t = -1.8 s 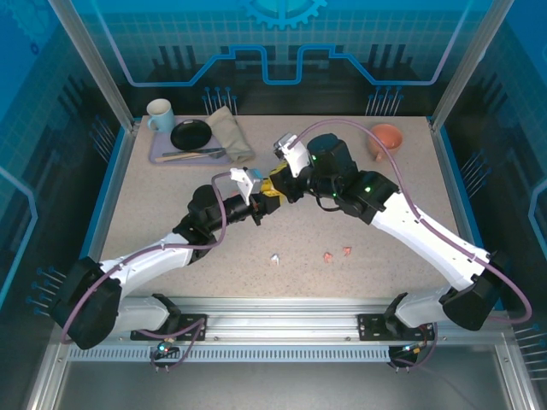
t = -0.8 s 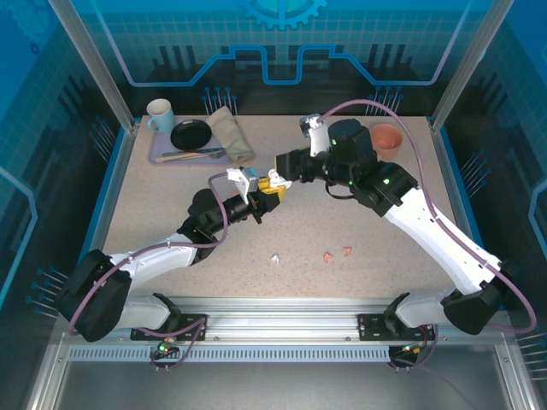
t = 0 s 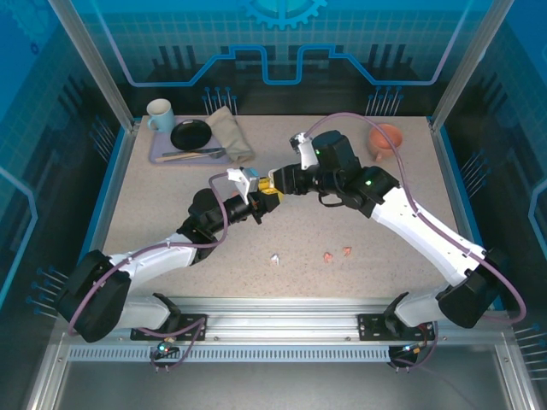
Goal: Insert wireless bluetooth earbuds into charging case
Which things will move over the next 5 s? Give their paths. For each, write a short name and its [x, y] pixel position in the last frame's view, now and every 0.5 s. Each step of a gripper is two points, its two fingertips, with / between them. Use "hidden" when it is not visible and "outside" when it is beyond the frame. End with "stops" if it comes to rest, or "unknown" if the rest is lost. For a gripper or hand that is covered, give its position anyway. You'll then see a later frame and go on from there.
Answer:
white charging case: [279, 179] [277, 177] [277, 177] [273, 170] [273, 169] [262, 176] [252, 182] [251, 185] stops
white earbud: hidden hidden hidden hidden [298, 206] [308, 229] [317, 253] hidden hidden [303, 245] hidden
robot's left gripper: [280, 180]/[283, 185] [279, 180]/[282, 184] [278, 179]/[282, 184] [273, 173]/[278, 177] [272, 172]/[277, 176] [258, 180]/[263, 184] [251, 185]/[256, 189] [249, 188]/[254, 192] stops
robot's right gripper: [277, 171]/[290, 169] [276, 167]/[283, 166] [279, 164]/[282, 164] [285, 169]/[287, 170] [302, 168]/[304, 169] [318, 216]/[321, 217] [313, 234]/[322, 236] [307, 252]/[316, 253] [309, 250]/[320, 251] [309, 250]/[320, 250] [298, 215]/[311, 218]

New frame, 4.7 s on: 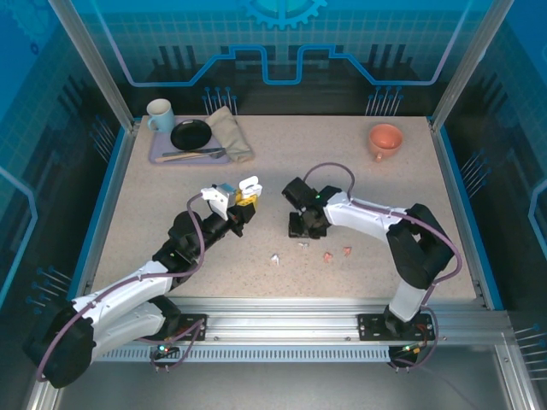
robot's right gripper: [298, 229]/[308, 230] [300, 226]/[316, 229] [291, 245]/[308, 247] [289, 249]/[305, 252] [294, 240]/[310, 243] [298, 231]/[316, 234] [297, 239]/[312, 240] [298, 239]/[311, 241] [299, 239]/[311, 241] [301, 239]/[310, 241] [303, 239]/[310, 240]

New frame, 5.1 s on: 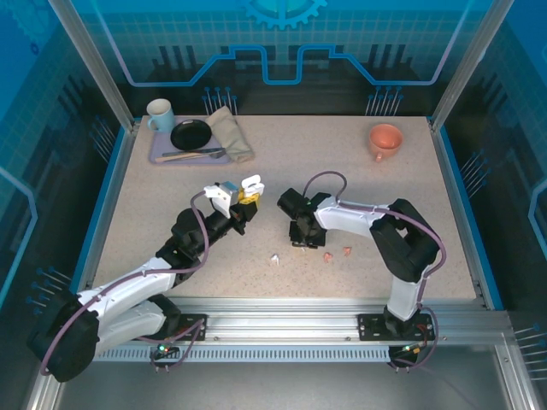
white charging case: [253, 187] [254, 188] [262, 183] [272, 165] [277, 148] stops
robot's left gripper: [251, 188]/[256, 192] [252, 190]/[257, 194] [261, 185]/[265, 189] [272, 166]/[277, 171] [279, 151]/[283, 156] stops
robot's right gripper: [304, 239]/[310, 240] [313, 224]/[319, 226] [308, 166]/[314, 167] [288, 135]/[293, 136] [279, 137]/[282, 138] [279, 139]/[283, 139] [277, 144]/[281, 145] [277, 144]/[281, 144] [282, 138]/[286, 138] [286, 139]/[290, 139] [284, 142]/[288, 142]

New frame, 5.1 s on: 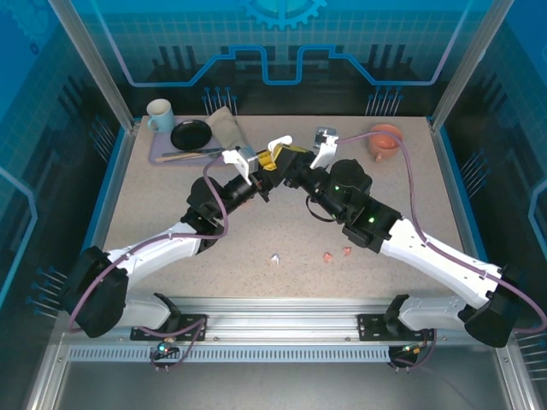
white charging case: [280, 149] [281, 149] [281, 149] [281, 149] [279, 149] [279, 151] [278, 154] [275, 157] [261, 167] [254, 171] [252, 170]
white earbud: hidden hidden hidden [289, 151] [289, 149] hidden hidden [306, 220] stops
robot's left gripper: [282, 151]/[286, 156] [282, 151]/[286, 156] [282, 153]/[287, 158] [281, 153]/[286, 158] [280, 152]/[285, 157] [280, 154]/[285, 158] [281, 154]/[285, 158] [276, 158]/[281, 162] [260, 171]/[265, 175] [253, 173]/[258, 178] [251, 173]/[256, 177]
robot's right gripper: [285, 142]/[289, 143] [284, 143]/[288, 144] [283, 147]/[287, 148] [284, 153]/[288, 154] [279, 147]/[285, 149] [275, 143]/[290, 149] [284, 136]/[300, 144] [304, 149]/[319, 158] [315, 197]/[333, 207] [296, 202]/[313, 210] [297, 205]/[314, 213]

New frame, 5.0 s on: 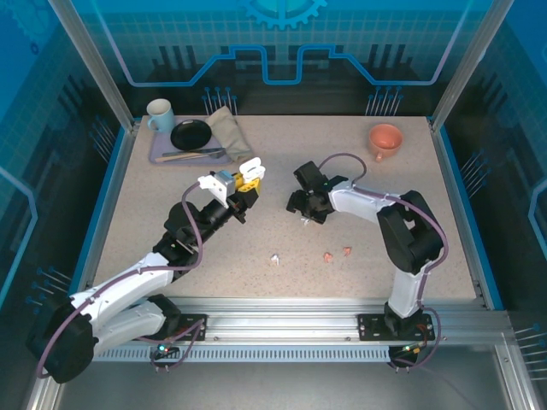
white charging case: [252, 170] [252, 171] [252, 171] [254, 171] [254, 170] [254, 169] [254, 169] [256, 167] [260, 165] [264, 162] [275, 156]
robot's left gripper: [251, 173]/[256, 177] [251, 173]/[256, 177] [251, 173]/[256, 177] [252, 173]/[258, 177] [253, 172]/[258, 176] [252, 171]/[258, 175] [253, 172]/[258, 175] [253, 172]/[258, 176] [253, 172]/[258, 176] [258, 168]/[263, 172] [288, 157]/[293, 162]
robot's right gripper: [297, 205]/[314, 213] [295, 213]/[312, 221] [287, 201]/[304, 209] [298, 199]/[313, 208] [296, 207]/[310, 215] [297, 210]/[309, 217] [298, 210]/[307, 215] [299, 210]/[306, 213] [307, 196]/[314, 199] [324, 153]/[330, 156] [311, 137]/[316, 140]

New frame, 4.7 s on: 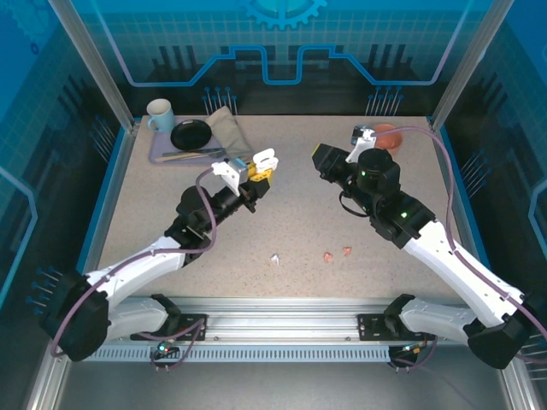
white charging case: [266, 161] [281, 153] [294, 146] [292, 144] [291, 143] [290, 142] [290, 143] [291, 145] [293, 146] [294, 149] [297, 151]
robot's left gripper: [265, 164]/[270, 168] [295, 155]/[301, 160] [291, 147]/[297, 152] [290, 146]/[296, 150] [289, 145]/[295, 150] [288, 145]/[294, 149] [288, 144]/[294, 148] [290, 147]/[296, 151] [291, 149]/[296, 153] [291, 150]/[297, 155] [293, 152]/[299, 157]
robot's right gripper: [323, 142]/[329, 144] [307, 136]/[312, 140] [307, 136]/[311, 140] [300, 136]/[304, 140] [300, 136]/[305, 139] [298, 136]/[302, 139] [296, 137]/[299, 140] [298, 141]/[302, 144] [301, 141]/[304, 144] [302, 143]/[305, 146] [305, 146]/[308, 151]

